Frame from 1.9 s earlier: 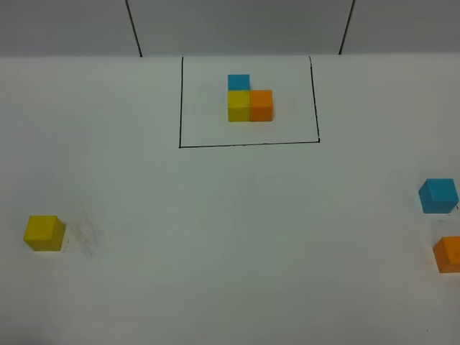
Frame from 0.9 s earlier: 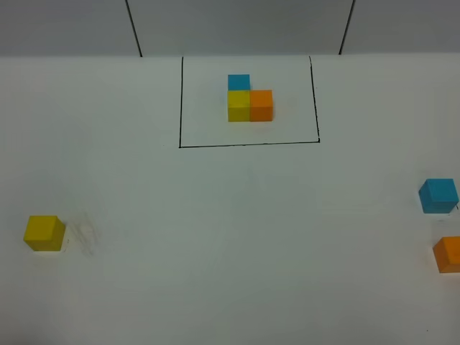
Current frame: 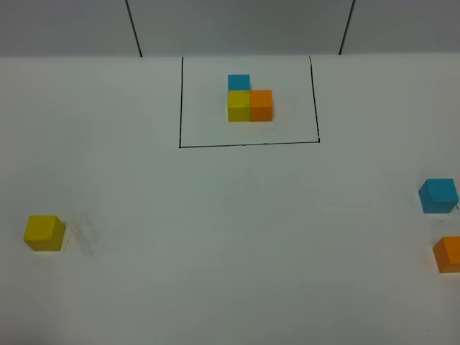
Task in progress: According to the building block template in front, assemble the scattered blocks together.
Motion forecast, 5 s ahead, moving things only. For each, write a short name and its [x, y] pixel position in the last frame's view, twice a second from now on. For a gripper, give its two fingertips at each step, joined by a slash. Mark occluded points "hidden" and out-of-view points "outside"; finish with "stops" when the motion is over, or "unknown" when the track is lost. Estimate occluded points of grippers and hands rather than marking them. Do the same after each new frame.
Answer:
yellow cube: [45, 233] [45, 233] [45, 233] [45, 233] [45, 233] [45, 233] [45, 233] [45, 233] [45, 233] [53, 232] [64, 233]
left gripper: outside outside outside [0, 223]/[22, 223] [7, 227]/[37, 227] [15, 231]/[53, 231] [22, 235]/[65, 234] [23, 233]/[61, 233] [27, 229]/[58, 232] [47, 220]/[65, 242] [67, 219]/[79, 250]

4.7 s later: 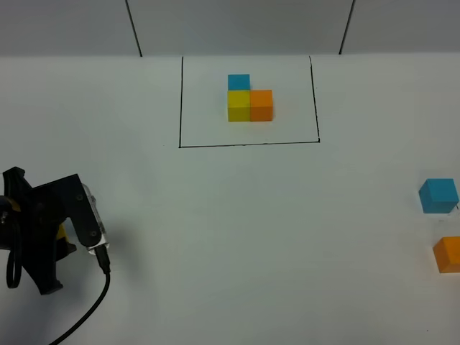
yellow cube: [53, 232] [72, 232] [86, 209] [111, 185] [151, 177] [201, 177] [203, 183] [205, 190] [206, 194] stops
left gripper: [56, 218]/[69, 249] [75, 219]/[87, 250] [92, 196]/[104, 227] [119, 172]/[129, 205] [159, 164]/[164, 197] [205, 165]/[210, 197] [208, 172]/[212, 202] [210, 178]/[214, 207] [211, 181]/[216, 211] [211, 179]/[218, 213] [211, 177]/[220, 215]

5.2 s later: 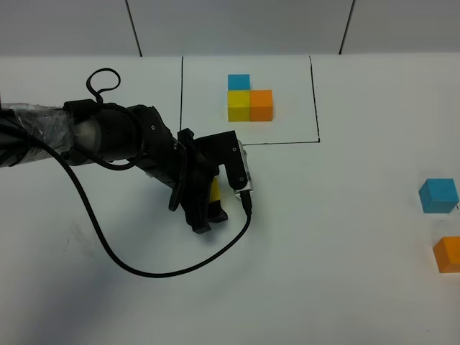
left gripper: [211, 176]/[221, 216] [215, 156]/[225, 200] [220, 132]/[231, 177] [198, 140]/[226, 166] [172, 147]/[214, 158] [151, 146]/[196, 151] [69, 134]/[115, 136] [0, 167]/[29, 168] outside outside outside

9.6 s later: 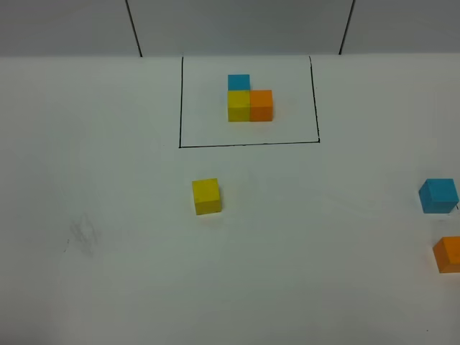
right gripper: outside outside outside outside outside outside [454, 252]/[459, 252] [446, 251]/[459, 251] [439, 253]/[459, 253] [434, 258]/[459, 258] [436, 261]/[459, 260]

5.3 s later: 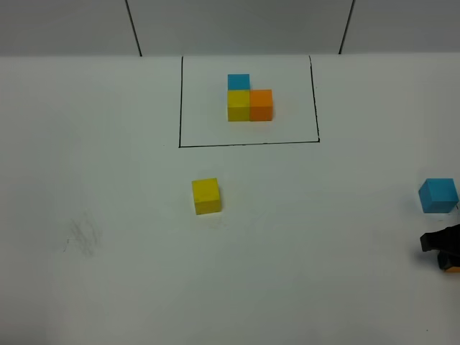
orange cube: [454, 254] [447, 217] [430, 189] [416, 232] [402, 229] [395, 235] [386, 234] [363, 195] [313, 176] [278, 180] [259, 179]
right gripper: [442, 261]/[459, 259] [433, 225]/[459, 221] [422, 208]/[447, 184] [421, 255]/[422, 217] [404, 252]/[405, 214] [397, 259]/[399, 221] [387, 259]/[390, 220] [364, 218]/[369, 183] [317, 196]/[318, 164] [285, 198]/[282, 168] [269, 196]/[263, 167]

